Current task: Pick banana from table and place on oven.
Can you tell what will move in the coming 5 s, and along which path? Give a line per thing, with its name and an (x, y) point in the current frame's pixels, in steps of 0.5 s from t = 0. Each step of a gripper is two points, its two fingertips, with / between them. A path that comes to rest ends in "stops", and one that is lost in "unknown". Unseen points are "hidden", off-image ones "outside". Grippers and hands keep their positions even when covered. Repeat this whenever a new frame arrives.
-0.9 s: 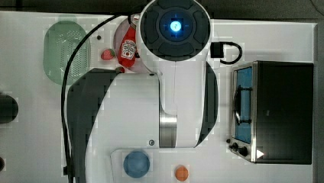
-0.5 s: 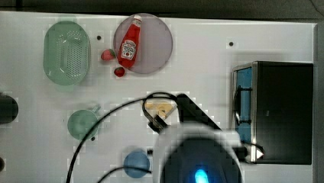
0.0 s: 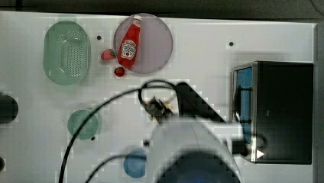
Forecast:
peeled yellow banana: (159, 109) (159, 109) (159, 109) hidden hidden hidden hidden (195, 77) (250, 97) (282, 113) hidden
gripper: (187, 136)/(161, 109) (179, 115)/(161, 97) (171, 115)/(156, 100) (166, 120)/(151, 107) (164, 115)/(156, 107) (163, 110)/(157, 104) (167, 105)/(160, 99) (194, 95)/(184, 83) (265, 109)/(258, 98) (295, 130)/(288, 122) (304, 119)/(282, 100)

